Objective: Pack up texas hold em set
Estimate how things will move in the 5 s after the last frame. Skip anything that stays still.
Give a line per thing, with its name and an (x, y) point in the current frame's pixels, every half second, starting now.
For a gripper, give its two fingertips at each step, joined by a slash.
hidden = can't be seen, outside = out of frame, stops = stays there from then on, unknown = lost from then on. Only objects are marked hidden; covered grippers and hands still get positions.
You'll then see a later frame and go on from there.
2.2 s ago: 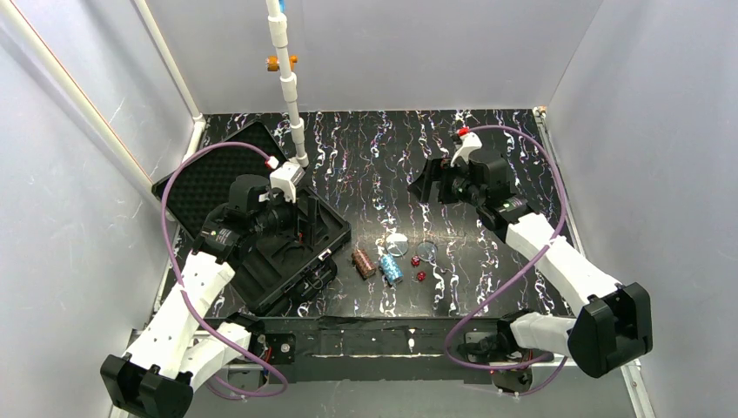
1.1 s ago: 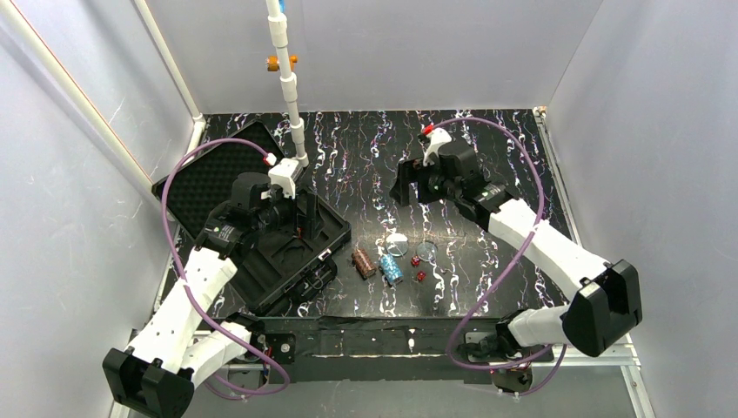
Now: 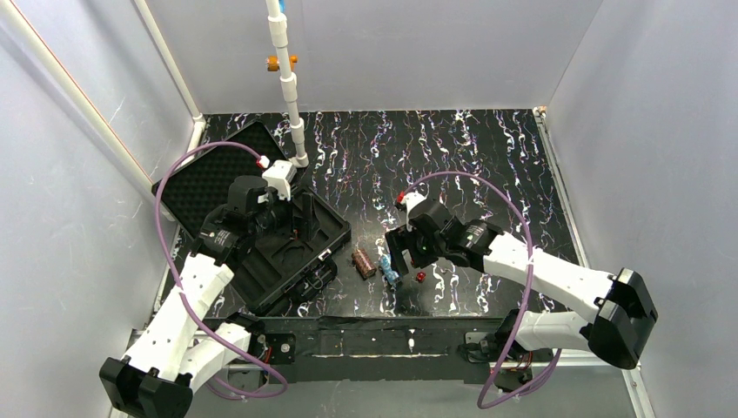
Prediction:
robot's left gripper: (289, 213)/(319, 222) (288, 215)/(317, 224) (288, 217)/(317, 225) (287, 218)/(316, 225) (248, 212)/(283, 214) (246, 212)/(282, 213) (246, 212)/(282, 213) (244, 212)/(280, 213) (238, 212)/(274, 212) (226, 214)/(263, 211) (223, 214)/(261, 210)
robot's right gripper: (392, 266)/(419, 252) (397, 276)/(423, 264) (394, 275)/(418, 266) (388, 274)/(410, 264) (385, 273)/(403, 265) (386, 273)/(399, 267) (384, 270)/(398, 264) (375, 253)/(388, 245) (350, 229)/(363, 220) (328, 213)/(340, 204) (314, 208)/(326, 198)

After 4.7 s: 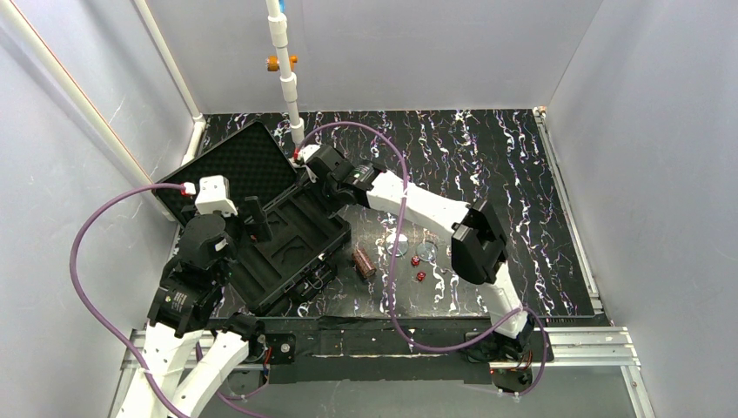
robot's left gripper: (224, 214)/(262, 210) (223, 214)/(261, 210) (223, 214)/(261, 210) (223, 214)/(260, 210) (223, 214)/(261, 210) (223, 214)/(261, 210) (223, 214)/(261, 210) (223, 214)/(261, 210) (224, 213)/(262, 210) (242, 210)/(279, 210) (300, 218)/(330, 226)
robot's right gripper: (321, 210)/(333, 200) (310, 206)/(321, 197) (309, 206)/(320, 197) (305, 204)/(316, 195) (303, 203)/(315, 194) (300, 198)/(314, 186) (316, 196)/(318, 195) (317, 207)/(319, 205) (312, 205)/(315, 203) (317, 203)/(330, 194) (369, 171)/(402, 161)

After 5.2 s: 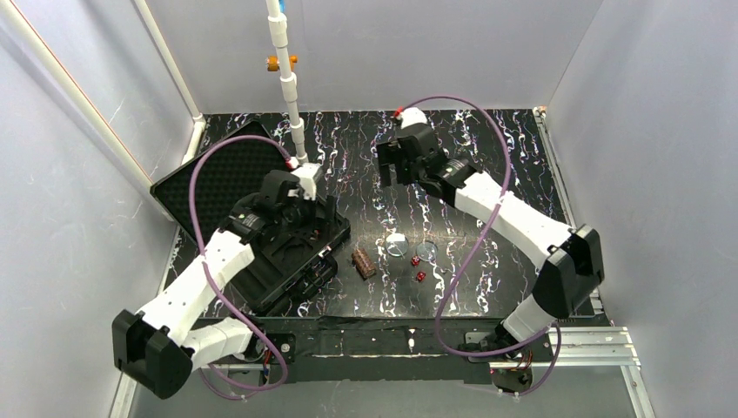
robot's left gripper: (310, 220)/(339, 229) (360, 230)/(384, 246) (388, 248)/(409, 261) (395, 253)/(418, 264) (390, 239)/(417, 250) (383, 237)/(409, 245) (383, 238)/(409, 246) (388, 239)/(411, 246) (391, 240)/(409, 245) (387, 241)/(406, 247) (376, 230)/(395, 236)
robot's right gripper: (383, 172)/(416, 165) (427, 165)/(465, 167) (443, 162)/(482, 167) (443, 165)/(482, 169) (441, 167)/(479, 171) (439, 170)/(477, 172) stops

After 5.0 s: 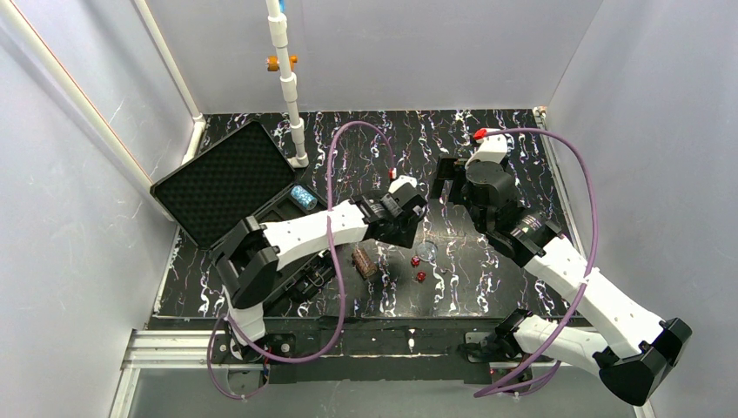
robot's left gripper: (386, 233)/(405, 239) (349, 224)/(370, 230) (301, 214)/(323, 215) (273, 207)/(295, 206) (261, 212)/(281, 207) (258, 220)/(277, 213) (258, 228)/(276, 221) (258, 229)/(276, 222) (259, 228)/(277, 220) (260, 227)/(278, 220) (255, 221)/(280, 210)
robot's right gripper: (435, 172)/(472, 174) (435, 172)/(472, 174) (433, 173)/(470, 174) (428, 175)/(465, 176) (426, 181)/(462, 181) (424, 182)/(460, 182) (424, 185)/(460, 185) (424, 184)/(460, 185) (424, 185)/(460, 185) (423, 187)/(459, 187) (419, 190)/(454, 190)

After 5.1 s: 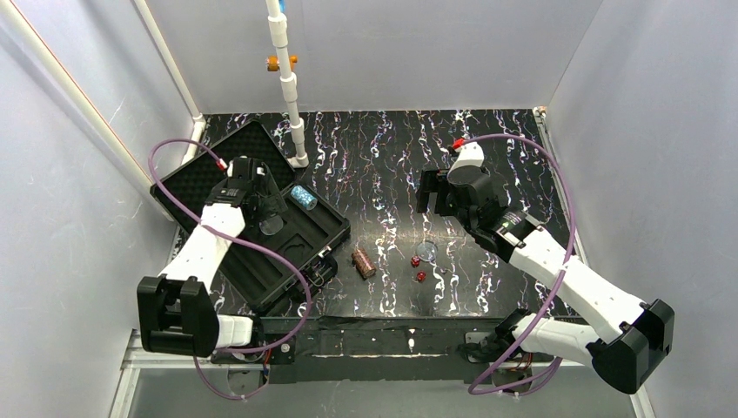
robot's left gripper: (251, 220)/(278, 210) (237, 212)/(272, 204) (253, 219)/(286, 216) (272, 217)/(303, 219) (276, 218)/(307, 221) (276, 218)/(307, 222) (276, 218)/(307, 222) (276, 218)/(308, 222) (276, 218)/(308, 222) (273, 217)/(305, 221) (249, 213)/(284, 214)
robot's right gripper: (418, 191)/(453, 191) (418, 201)/(453, 200) (422, 223)/(457, 224) (430, 246)/(463, 252) (435, 259)/(468, 267) (422, 256)/(455, 261) (414, 252)/(446, 255) (415, 249)/(443, 252) (417, 248)/(438, 249) (415, 233)/(436, 234) (400, 216)/(421, 216)

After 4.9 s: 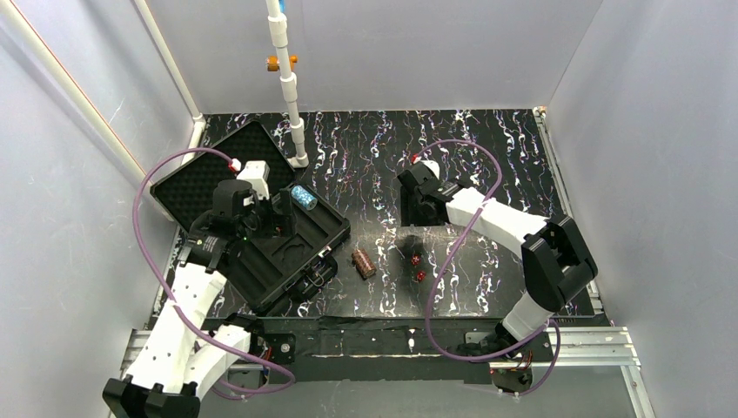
robot's left gripper: (260, 215)/(294, 217) (228, 215)/(266, 212) (198, 224)/(238, 213) (193, 226)/(232, 213) (193, 225)/(233, 213) (194, 225)/(234, 213) (194, 225)/(234, 213) (194, 225)/(234, 213) (195, 224)/(234, 212) (199, 223)/(238, 212) (232, 213)/(269, 211)
robot's right gripper: (407, 222)/(429, 222) (375, 216)/(396, 213) (331, 227)/(351, 219) (295, 248)/(314, 237) (285, 251)/(303, 240) (284, 257)/(302, 246) (283, 258)/(302, 247) (278, 265)/(304, 248) (278, 242)/(307, 223) (327, 214)/(359, 197) (378, 220)/(411, 209)

